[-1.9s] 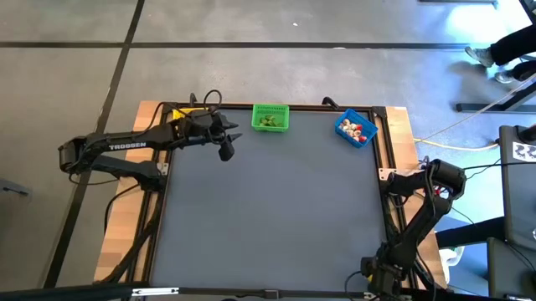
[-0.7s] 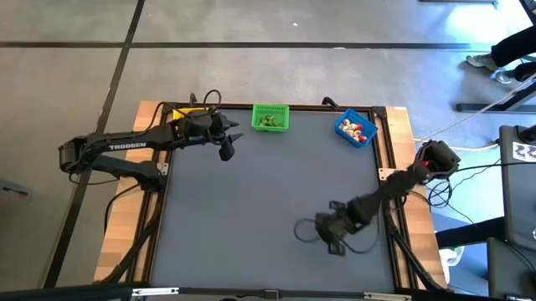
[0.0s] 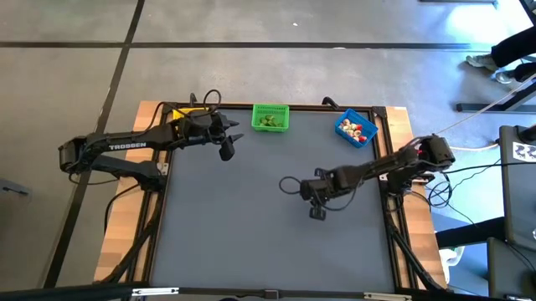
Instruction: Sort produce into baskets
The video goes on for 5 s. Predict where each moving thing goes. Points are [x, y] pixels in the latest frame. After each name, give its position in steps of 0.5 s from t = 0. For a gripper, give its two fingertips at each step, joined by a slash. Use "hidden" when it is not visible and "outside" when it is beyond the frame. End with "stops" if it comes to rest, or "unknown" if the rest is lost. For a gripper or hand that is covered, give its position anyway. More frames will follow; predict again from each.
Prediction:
robot's left gripper: [239, 125]/[243, 135] [237, 125]/[241, 136] [232, 124]/[235, 135] [231, 127]/[234, 138] [231, 127]/[234, 138] [231, 127]/[234, 138] [231, 127]/[234, 138] [231, 128]/[235, 139] [236, 143]/[236, 146] [236, 151]/[236, 152] [228, 150]/[228, 150]
robot's right gripper: [311, 200]/[311, 199] [299, 179]/[300, 178] [291, 152]/[291, 151] [301, 137]/[301, 136] [328, 130]/[328, 129] [344, 126]/[345, 126] [353, 123]/[355, 122] [345, 124]/[353, 119] [313, 133]/[315, 129] [308, 153]/[308, 152] [323, 150]/[323, 149]

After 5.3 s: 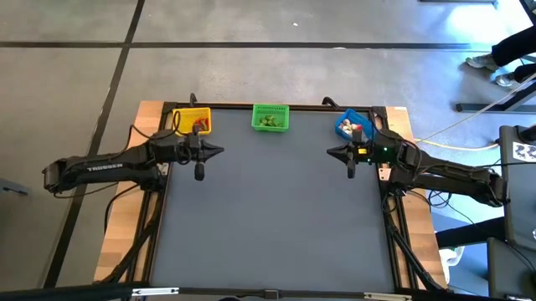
robot's left gripper: [224, 150]/[224, 150] [222, 153]/[222, 153] [219, 157]/[219, 157] [216, 158]/[216, 158] [215, 159]/[215, 159] [213, 154]/[213, 155] stops

